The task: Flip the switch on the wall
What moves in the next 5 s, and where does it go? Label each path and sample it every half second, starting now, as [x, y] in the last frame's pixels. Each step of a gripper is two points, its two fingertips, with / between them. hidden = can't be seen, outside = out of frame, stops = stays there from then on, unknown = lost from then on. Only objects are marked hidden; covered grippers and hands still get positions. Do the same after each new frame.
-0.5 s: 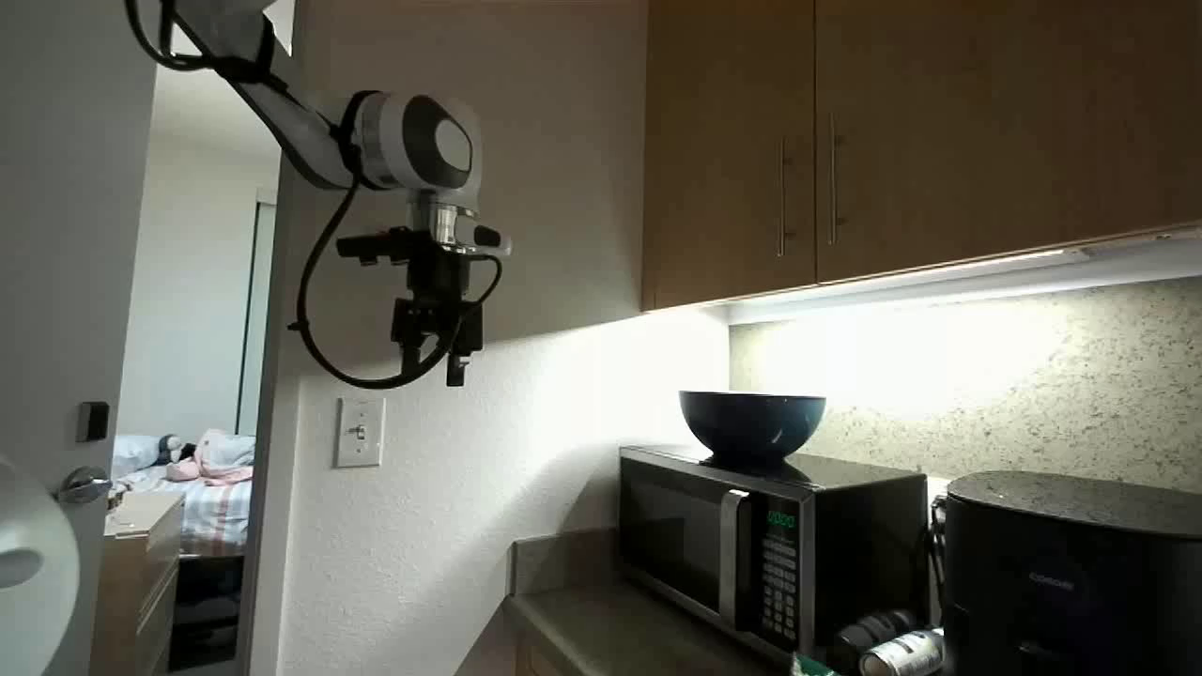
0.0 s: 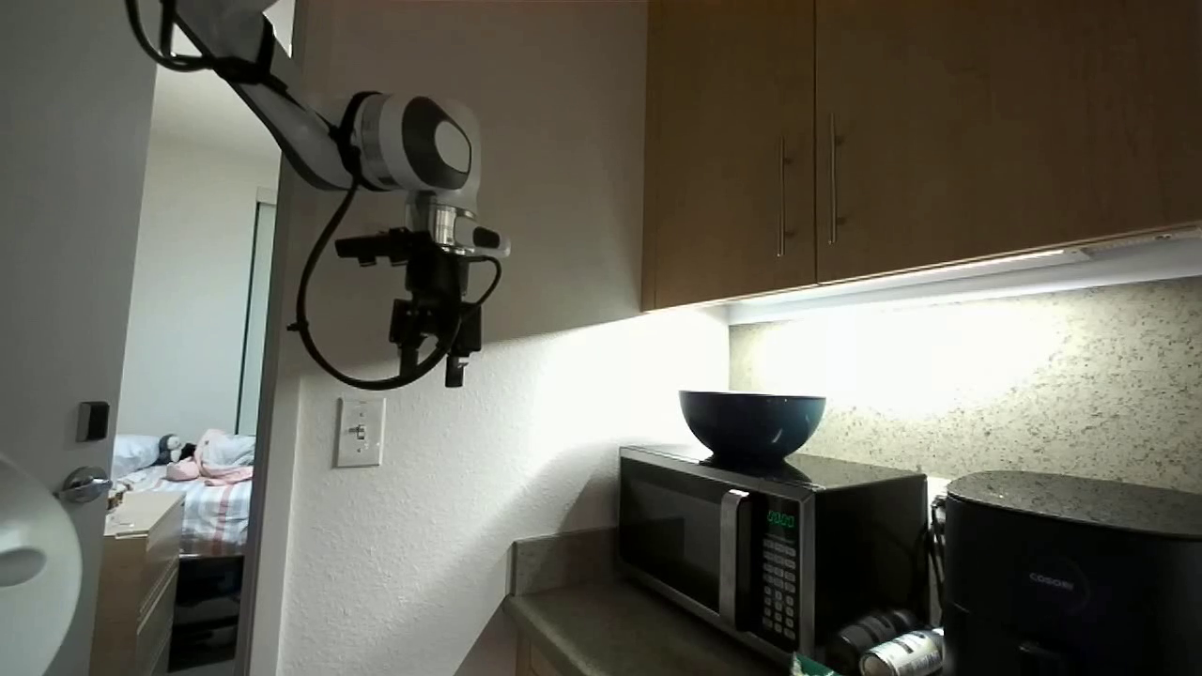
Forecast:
black gripper: [408, 376]/[454, 385] [383, 397]/[435, 406] [358, 418]/[415, 427] [344, 432]/[398, 444] [343, 438]/[390, 455] [347, 438]/[390, 458] [349, 434]/[388, 458] [351, 431]/[386, 458] [351, 413]/[398, 447] [349, 389]/[413, 433] [320, 397]/[387, 449]

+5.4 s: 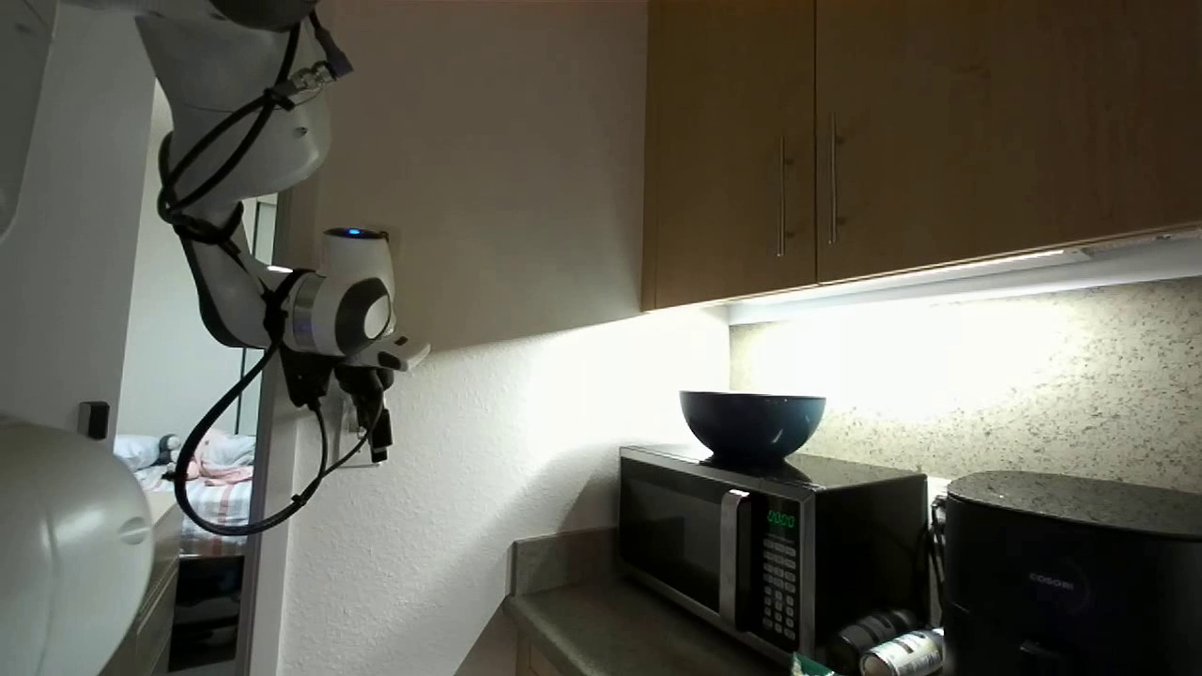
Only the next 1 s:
black gripper: [316, 411]/[379, 460] [316, 420]/[379, 471] [319, 430]/[383, 484]

